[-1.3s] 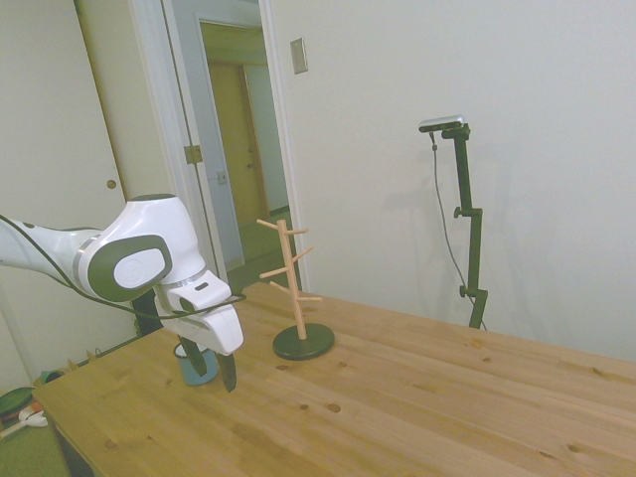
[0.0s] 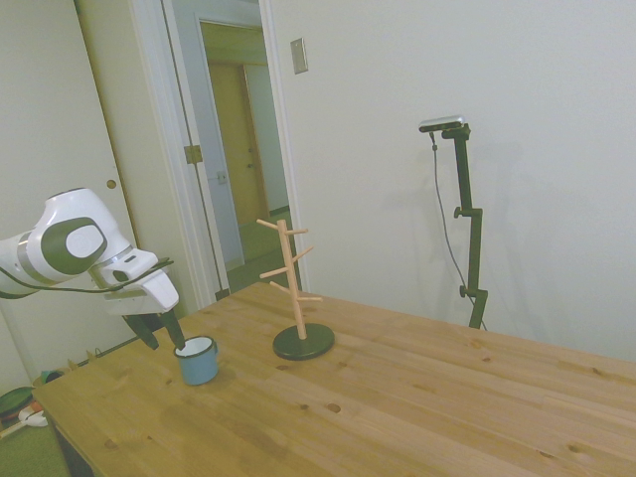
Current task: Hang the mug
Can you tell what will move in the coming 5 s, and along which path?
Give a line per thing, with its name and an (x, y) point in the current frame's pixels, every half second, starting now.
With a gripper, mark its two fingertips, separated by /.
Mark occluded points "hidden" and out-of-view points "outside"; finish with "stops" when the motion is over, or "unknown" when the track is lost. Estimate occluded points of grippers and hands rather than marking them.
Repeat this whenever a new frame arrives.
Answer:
blue mug: (197, 361) (197, 361) (197, 361) (197, 361) (197, 361) (197, 361) (198, 337) (199, 313) (200, 289) (201, 241) (223, 228)
gripper: (182, 345)/(157, 345) (187, 340)/(164, 342) (188, 346)/(166, 348) (192, 350)/(171, 352) (191, 354)/(169, 357) (191, 360)/(178, 361) (189, 365)/(182, 365) (194, 347)/(194, 347) (189, 291)/(189, 291) (191, 245)/(191, 245) (214, 230)/(214, 230)

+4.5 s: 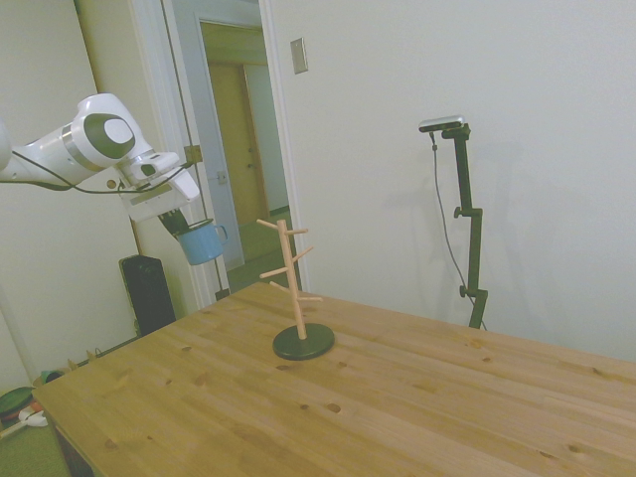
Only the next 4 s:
blue mug: (201, 241) (223, 228) (237, 225) (231, 225) (235, 225) (243, 223) (248, 227) (249, 237) (251, 247)
gripper: (191, 245)/(191, 245) (214, 230)/(214, 230) (226, 229)/(226, 229) (219, 228)/(219, 228) (221, 227)/(221, 227) (227, 225)/(227, 225) (241, 228)/(241, 228) (234, 249)/(234, 249) (232, 252)/(229, 253)

